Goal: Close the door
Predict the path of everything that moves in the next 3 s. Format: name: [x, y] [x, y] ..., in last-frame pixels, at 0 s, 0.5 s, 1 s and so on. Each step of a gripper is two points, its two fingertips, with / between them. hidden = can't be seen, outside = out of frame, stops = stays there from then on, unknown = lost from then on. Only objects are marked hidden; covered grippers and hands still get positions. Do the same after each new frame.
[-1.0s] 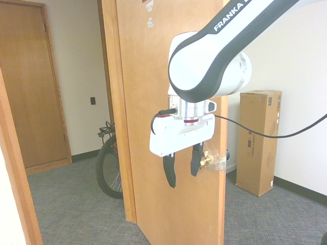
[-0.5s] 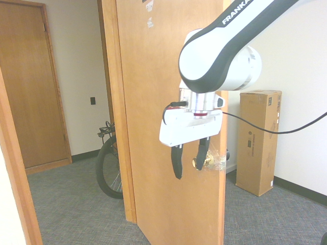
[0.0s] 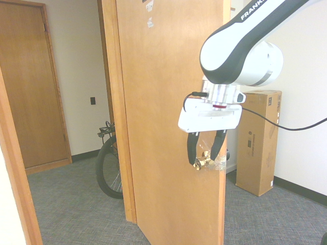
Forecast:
wooden door with brass knob: [175, 119] [175, 119] [175, 119] [169, 119] [140, 119] [110, 119] [92, 118]
robot gripper: [192, 164]/[213, 160] [215, 159]/[235, 158] [244, 150]/[264, 152] [238, 139]/[257, 144] [179, 140]/[199, 145] [120, 141]/[141, 146] [84, 141]/[106, 146]

